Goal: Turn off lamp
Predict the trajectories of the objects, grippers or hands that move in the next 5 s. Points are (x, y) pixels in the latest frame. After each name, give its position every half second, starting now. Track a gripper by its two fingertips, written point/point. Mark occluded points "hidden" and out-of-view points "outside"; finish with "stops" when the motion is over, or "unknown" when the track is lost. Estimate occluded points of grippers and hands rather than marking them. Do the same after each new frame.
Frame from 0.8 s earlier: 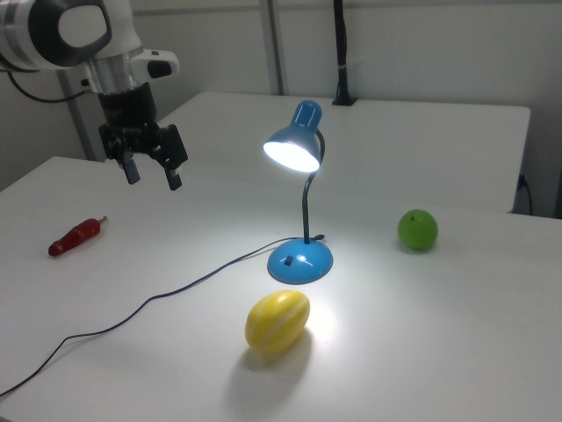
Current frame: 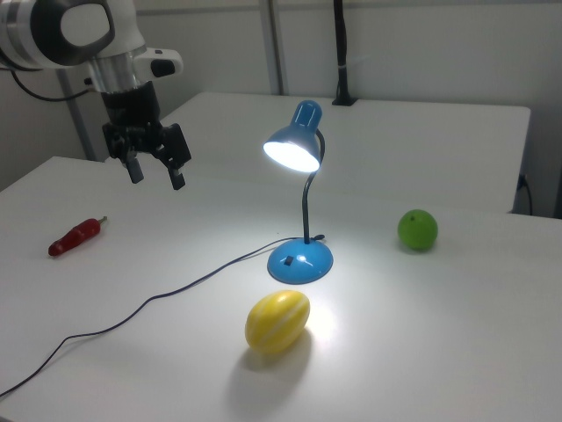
gripper: (186, 188)/(149, 183) (180, 192)/(158, 190) (170, 193)/(170, 193) (199, 207)/(198, 207) (247, 234)/(246, 234) (280, 257)/(280, 257) (298, 268)/(298, 268) (301, 265)/(300, 265) (298, 263)/(298, 263) stops

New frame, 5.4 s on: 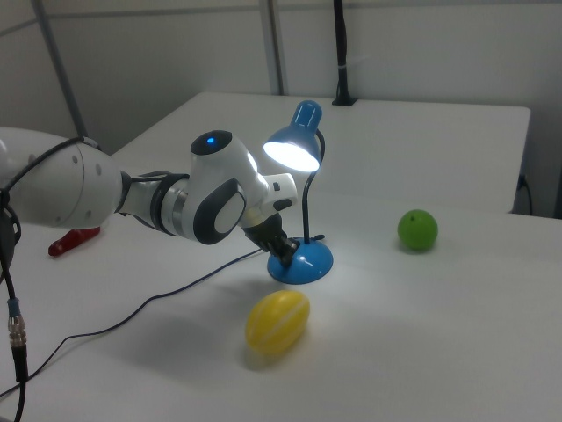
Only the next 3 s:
gripper: (295, 264)/(295, 264) (295, 267)/(294, 267) (285, 277)/(285, 277) (248, 258)/(247, 258) (179, 221)/(178, 221) (161, 206)/(161, 206) (165, 204)/(155, 203)

